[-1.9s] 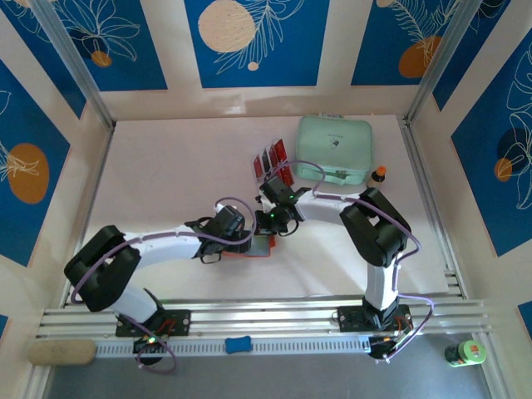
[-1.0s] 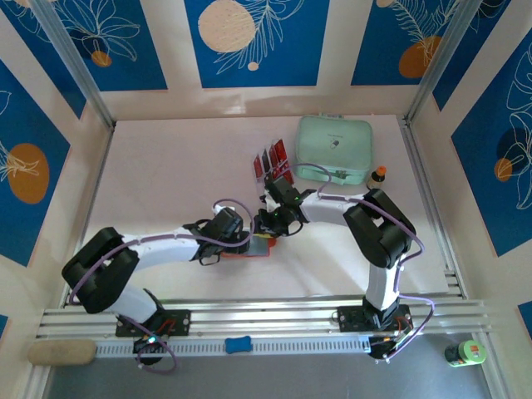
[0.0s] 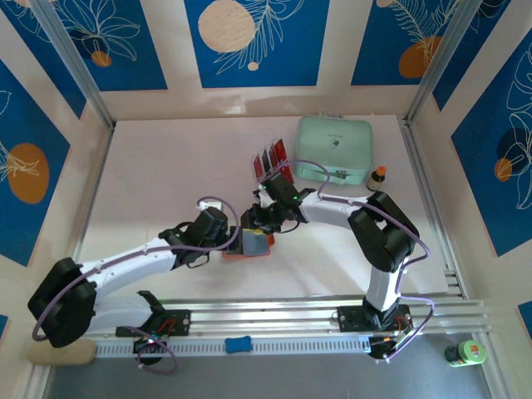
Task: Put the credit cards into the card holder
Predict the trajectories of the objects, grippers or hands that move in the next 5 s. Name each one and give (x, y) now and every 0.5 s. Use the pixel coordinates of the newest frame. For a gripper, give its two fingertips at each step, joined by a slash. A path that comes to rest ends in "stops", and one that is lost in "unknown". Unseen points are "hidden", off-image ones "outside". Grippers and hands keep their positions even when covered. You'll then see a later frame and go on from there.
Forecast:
robot's left gripper: (206, 231)/(235, 232) (193, 235)/(222, 233) (190, 238)/(219, 236) (194, 238)/(223, 236) (200, 236)/(227, 232) (201, 234)/(228, 229) (205, 231)/(232, 228) (220, 208)/(248, 208) (219, 215)/(246, 211) (217, 220)/(244, 216) (216, 222)/(243, 218)
robot's right gripper: (242, 228)/(250, 231) (229, 229)/(238, 230) (226, 233)/(235, 235) (229, 233)/(238, 235) (233, 228)/(242, 231) (231, 223)/(240, 226) (247, 201)/(255, 204) (263, 175)/(270, 174) (271, 183)/(278, 181) (270, 184)/(276, 181) (269, 185)/(272, 184)

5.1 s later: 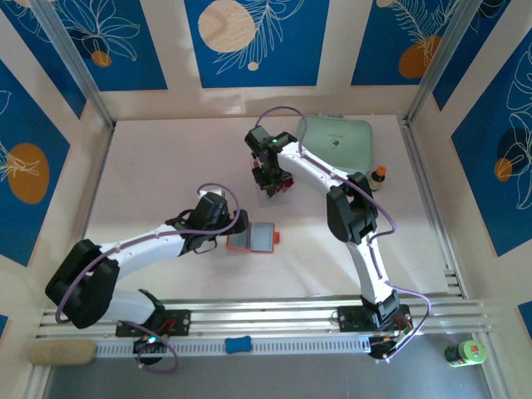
black credit card: (269, 185) (269, 185) (269, 185) (269, 185) (270, 185) (267, 192) (261, 215) (254, 228) (252, 228) (252, 230) (251, 232)
robot's left gripper: (216, 222)/(243, 218) (215, 222)/(242, 218) (212, 221)/(239, 218) (200, 232)/(228, 230) (195, 240)/(223, 239) (204, 225)/(233, 227) (208, 224)/(237, 230) (201, 232)/(230, 239) stops
robot's right gripper: (269, 185)/(272, 184) (266, 176)/(271, 173) (271, 183)/(277, 180) (272, 184)/(275, 182) (271, 181)/(271, 181) (271, 176)/(272, 176) (269, 225)/(269, 225) (258, 226)/(259, 226) (258, 226)/(259, 226) (259, 229)/(259, 229) (260, 231)/(260, 231)

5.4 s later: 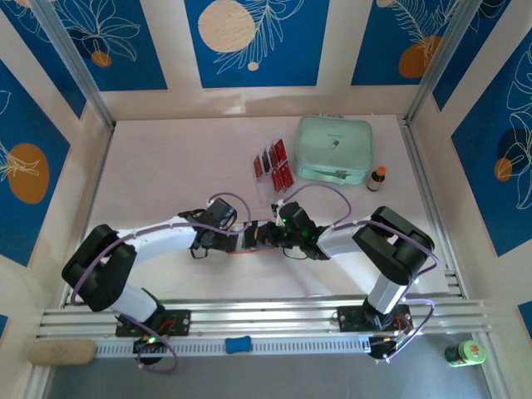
robot's left gripper: (201, 235)/(229, 241) (201, 235)/(229, 241) (201, 235)/(229, 241) (201, 235)/(229, 241) (200, 231)/(229, 233) (192, 238)/(221, 237) (193, 240)/(222, 240) (191, 238)/(220, 237) stops
robot's right gripper: (257, 234)/(257, 234) (258, 235)/(258, 235) (259, 237)/(260, 237) (256, 238)/(256, 238) (252, 237)/(260, 238) (256, 232)/(257, 232) (250, 234)/(250, 234) (246, 236)/(247, 236) (249, 235)/(249, 235) (246, 240)/(247, 240) (248, 236)/(248, 236)

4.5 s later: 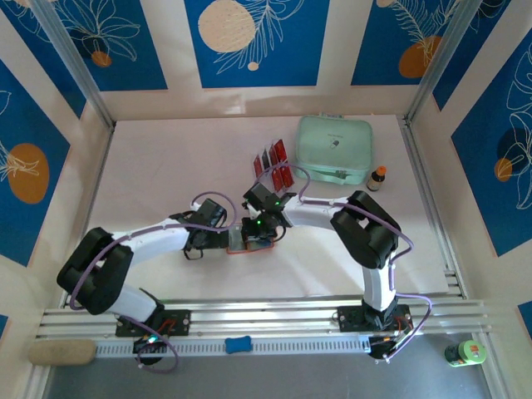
robot's left gripper: (191, 240)/(220, 239) (190, 238)/(219, 237) (195, 221)/(225, 219) (223, 227)/(252, 230) (224, 230)/(252, 233) (219, 236)/(247, 239) (219, 236)/(247, 239) (221, 234)/(249, 236) stops
robot's right gripper: (246, 240)/(247, 240) (248, 236)/(248, 236) (264, 221)/(264, 221) (268, 226)/(268, 226) (262, 232)/(263, 232) (261, 231)/(261, 231) (261, 226)/(261, 226) (264, 229)/(265, 229) (260, 233)/(261, 233) (260, 232)/(261, 232) (260, 233)/(266, 234)

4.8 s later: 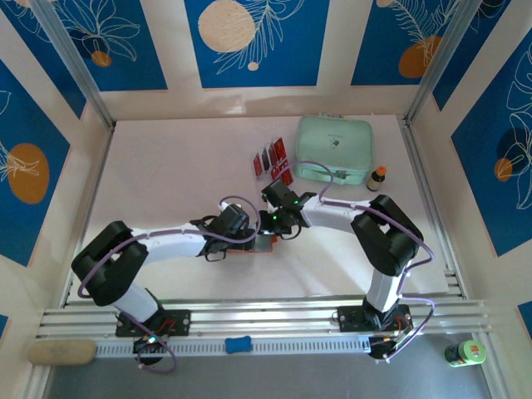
robot's left gripper: (224, 236)/(249, 238) (224, 236)/(248, 238) (224, 236)/(247, 237) (222, 236)/(246, 238) (210, 232)/(239, 233) (197, 229)/(227, 228) (198, 233)/(227, 232) (200, 239)/(229, 239) (198, 242)/(227, 242) (198, 234)/(227, 233) (194, 239)/(223, 238)
robot's right gripper: (260, 231)/(263, 231) (260, 233)/(268, 234) (257, 233)/(264, 235) (256, 234)/(261, 235) (248, 229)/(253, 231) (231, 223)/(239, 225) (222, 225)/(231, 227) (222, 225)/(231, 227) (241, 195)/(250, 197) (267, 174)/(276, 173) (276, 177)/(284, 175)

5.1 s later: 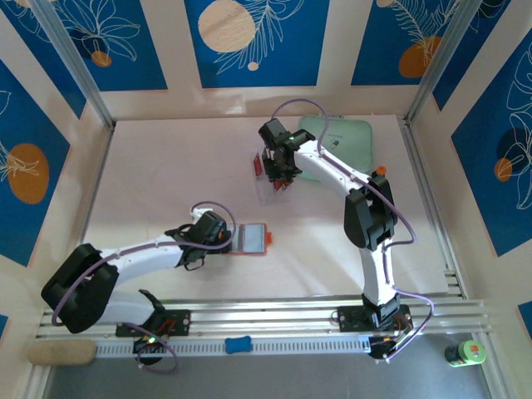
robot's right gripper: (276, 177)/(284, 174) (276, 176)/(281, 174) (274, 176)/(278, 175) (269, 176)/(273, 175) (267, 176)/(271, 175) (267, 177)/(273, 177) (266, 172)/(271, 171) (271, 175)/(278, 173) (268, 176)/(274, 173) (264, 177)/(273, 174) (264, 178)/(273, 175)

